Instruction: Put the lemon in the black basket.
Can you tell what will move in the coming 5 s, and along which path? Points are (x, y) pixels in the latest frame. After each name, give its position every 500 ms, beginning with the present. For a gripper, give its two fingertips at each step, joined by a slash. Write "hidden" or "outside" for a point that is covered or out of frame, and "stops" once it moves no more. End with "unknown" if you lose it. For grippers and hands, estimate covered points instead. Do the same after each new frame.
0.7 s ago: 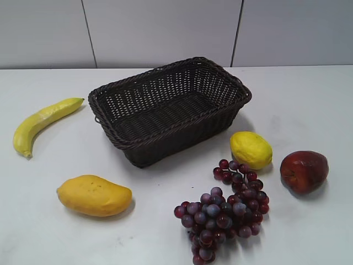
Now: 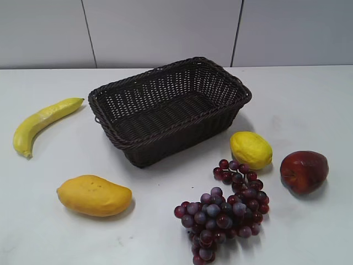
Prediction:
yellow lemon: (251, 150) (251, 150) (251, 150) (251, 150) (251, 150) (245, 102) (239, 54) (229, 24) (199, 72) (185, 95) (182, 103)
robot's right gripper: outside outside outside (290, 121)/(313, 107) (248, 143)/(267, 128) (244, 158)/(261, 145) (248, 120)/(267, 107) (208, 27)/(230, 20) (177, 95)/(196, 86) (179, 101)/(200, 90) (264, 60)/(290, 47)

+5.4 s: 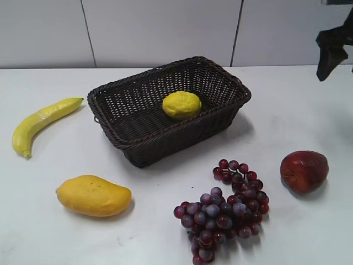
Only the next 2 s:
robot's right gripper: (319, 75)/(350, 73) outside outside outside unknown

